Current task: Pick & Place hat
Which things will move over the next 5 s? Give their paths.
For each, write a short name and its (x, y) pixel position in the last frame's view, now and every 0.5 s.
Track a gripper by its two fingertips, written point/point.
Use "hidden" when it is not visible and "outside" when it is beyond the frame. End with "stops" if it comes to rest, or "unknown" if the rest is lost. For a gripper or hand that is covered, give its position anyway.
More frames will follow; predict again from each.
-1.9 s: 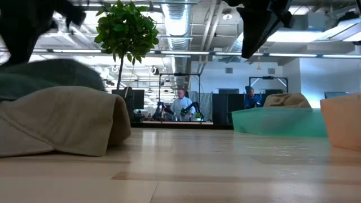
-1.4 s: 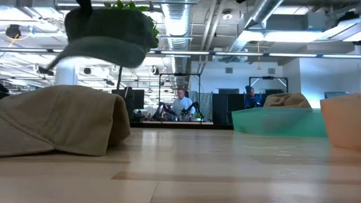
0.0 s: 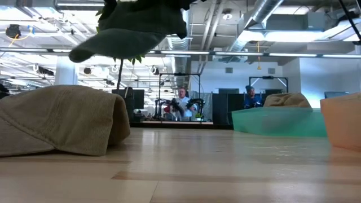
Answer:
dark green baseball cap: (134, 29) (181, 25) (227, 21) (340, 33) (358, 21) (358, 38) (358, 48) stops
robot's left gripper: (115, 11)/(115, 11) (123, 7)/(124, 5) outside outside outside outside outside outside (116, 5)/outside (100, 42)/(99, 36) (86, 76)/(84, 67)
robot's right gripper: (134, 9)/(137, 17) (150, 20)/(150, 20) outside outside outside outside outside outside outside outside/(216, 23) (195, 5)/(212, 30)

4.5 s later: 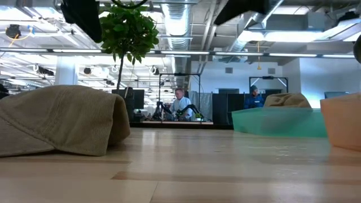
tan baseball cap: (63, 121) (63, 121) (66, 98) (69, 75) (72, 52) (104, 26) (126, 9) (143, 15) (173, 24) (232, 29) (267, 46)
robot's left gripper: (100, 42)/(99, 36) (86, 76)/(84, 67) (86, 106)/(82, 100) (72, 124)/(69, 123) (110, 31)/(110, 31) outside outside outside outside (109, 1)/outside (113, 12)/outside
robot's right gripper: outside/(216, 23) (195, 5)/(212, 30) (190, 1)/(208, 27) outside/(204, 23) outside/(204, 21) outside/(195, 4) outside outside outside (216, 11)/(216, 11) (252, 33)/(252, 33)

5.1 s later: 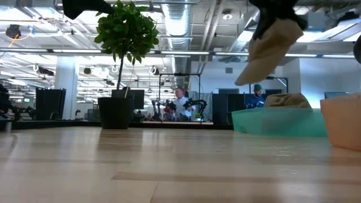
tan baseball cap: (272, 50) (275, 78) (278, 91) (281, 93) (283, 92) (289, 97) stops
robot's left gripper: (114, 13)/outside (117, 9)/outside (119, 8)/outside (119, 8)/outside (119, 9)/outside (122, 9)/(124, 2) (152, 25)/(152, 25) (135, 38)/(135, 38) (104, 42)/(104, 42) (89, 36)/(89, 36) (87, 40)/(87, 40)
robot's right gripper: (254, 38)/(254, 38) (259, 70)/(259, 70) (261, 85)/(261, 85) (261, 89)/(267, 91) (271, 77)/(283, 79) (243, 28)/(245, 31) (221, 41)/(221, 41) (217, 48)/(217, 48) (217, 44)/(217, 44) (217, 43)/(217, 43) (227, 54)/(227, 54)

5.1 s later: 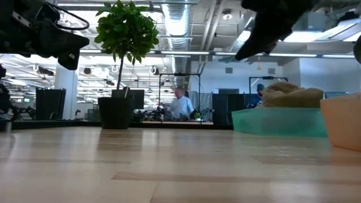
robot's right gripper: (234, 58)/(234, 58) (261, 54)/(261, 54) (279, 56)/(279, 56) (286, 46)/(286, 46) (285, 48)/(285, 48) (285, 48)/(285, 48) (286, 43)/(286, 43) (288, 58)/(288, 58) stops

